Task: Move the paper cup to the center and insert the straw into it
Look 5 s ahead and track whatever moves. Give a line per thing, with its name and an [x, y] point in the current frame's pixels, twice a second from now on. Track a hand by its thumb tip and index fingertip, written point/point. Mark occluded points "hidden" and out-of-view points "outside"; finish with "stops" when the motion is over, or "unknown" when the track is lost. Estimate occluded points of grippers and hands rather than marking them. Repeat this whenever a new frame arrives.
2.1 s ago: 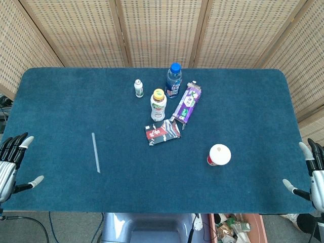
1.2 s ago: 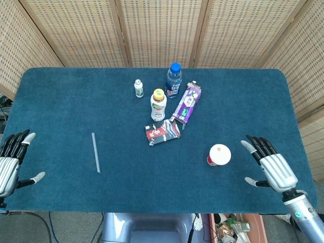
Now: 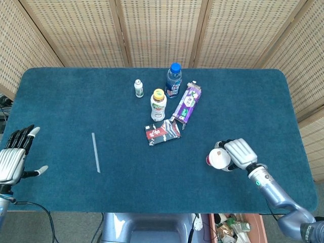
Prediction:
red paper cup with white lid: [218, 158] [192, 157] [155, 160] [140, 168] [141, 171] stops
left robot hand: [47, 167]/[39, 128] [47, 165]/[38, 126] [45, 163]/[35, 124] [44, 163]/[34, 124] [45, 163]/[35, 125] [45, 163]/[35, 125] [49, 160]/[43, 122] [66, 148]/[76, 115] [81, 143]/[96, 123] [91, 140]/[101, 133] [92, 139]/[101, 134]
right robot hand: [223, 169]/[216, 146] [198, 168]/[188, 143] [163, 169]/[149, 145] [148, 177]/[132, 154] [153, 178]/[131, 151] [172, 171]/[149, 142] [223, 152]/[206, 119] [265, 152]/[269, 116] [271, 153]/[283, 117] [271, 151]/[285, 115] [269, 152]/[281, 116]

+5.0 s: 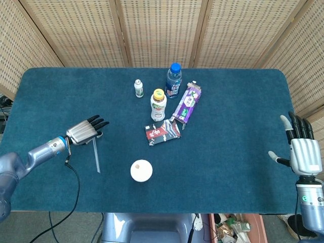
translucent straw: [96, 152] [96, 152] [87, 158] [81, 162] [80, 162] [80, 162] [80, 162] [80, 162] [83, 160] [86, 156] [93, 140]
left robot hand: [92, 139]/[101, 134] [93, 139]/[99, 136] [80, 142]/[82, 142] [70, 147]/[76, 142] [66, 150]/[77, 140] [70, 152]/[76, 145] [72, 152]/[77, 146] [72, 153]/[77, 147] [72, 153]/[74, 149] [74, 149]/[76, 146] [78, 130]/[80, 127]
right robot hand: [269, 152]/[281, 116] [267, 153]/[278, 117] [265, 153]/[276, 118] [264, 154]/[275, 118] [264, 155]/[275, 118] [264, 155]/[275, 119] [263, 155]/[273, 119] [262, 155]/[272, 119] [262, 156]/[272, 120] [262, 156]/[273, 120] [264, 156]/[276, 119]

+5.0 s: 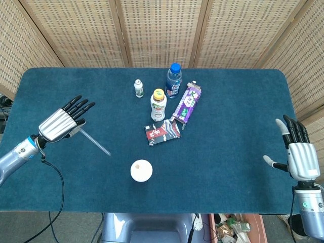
translucent straw: [93, 140] [112, 142] [121, 143] [129, 146] [133, 148] [134, 149] [135, 153] [137, 159] hidden hidden [137, 165]
left robot hand: [78, 130]/[80, 127] [103, 131]/[105, 128] [114, 130]/[116, 131] [122, 132]/[126, 134] [128, 134]/[131, 136] [129, 136]/[133, 138] [131, 140]/[135, 142] [134, 148]/[139, 150] [136, 152]/[142, 158] [131, 151]/[155, 162] [92, 143]/[114, 127]
right robot hand: [264, 156]/[276, 119] [266, 156]/[281, 119] [269, 156]/[284, 118] [270, 156]/[286, 118] [272, 156]/[289, 118] [273, 155]/[291, 118] [273, 155]/[291, 118] [273, 156]/[291, 118] [274, 156]/[293, 118] [274, 156]/[293, 118] [274, 157]/[291, 120]

